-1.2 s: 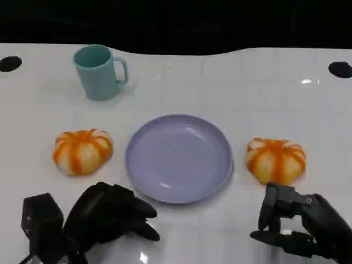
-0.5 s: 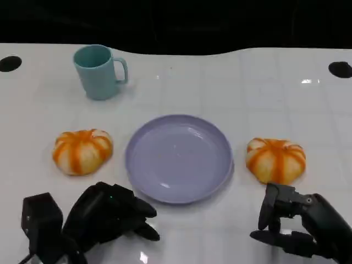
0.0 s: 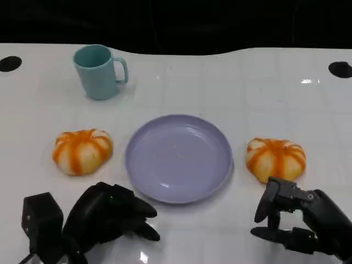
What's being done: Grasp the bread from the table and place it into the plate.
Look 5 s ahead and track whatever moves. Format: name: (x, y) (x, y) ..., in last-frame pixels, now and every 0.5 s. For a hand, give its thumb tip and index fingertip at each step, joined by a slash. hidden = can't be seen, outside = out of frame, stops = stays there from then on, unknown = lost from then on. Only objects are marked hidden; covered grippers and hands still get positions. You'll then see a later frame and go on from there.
orange-striped bread roll: (276, 161) (276, 161) (276, 161) (276, 161) (276, 161) (275, 161) (272, 156) (268, 140) (247, 122) (214, 137) (192, 155)
right robot hand: (251, 231)/(256, 222) (261, 217)/(246, 173) (265, 208)/(248, 161) (268, 200)/(250, 149) (272, 192)/(252, 137) (272, 189)/(256, 140) (267, 180)/(255, 143) (264, 167)/(254, 135) (244, 151)/(233, 119) (216, 166)/(199, 136) (195, 178)/(175, 145)

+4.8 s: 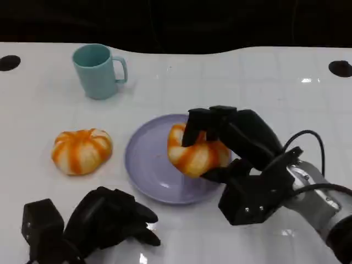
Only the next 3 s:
orange-striped bread roll: (199, 150) (182, 162) (171, 177) stops
right robot hand: (201, 175)/(183, 146) (186, 181)/(163, 145) (185, 177)/(163, 119) (200, 185)/(177, 129) (228, 202)/(224, 185) (257, 235)/(267, 229) (254, 234)/(264, 230)

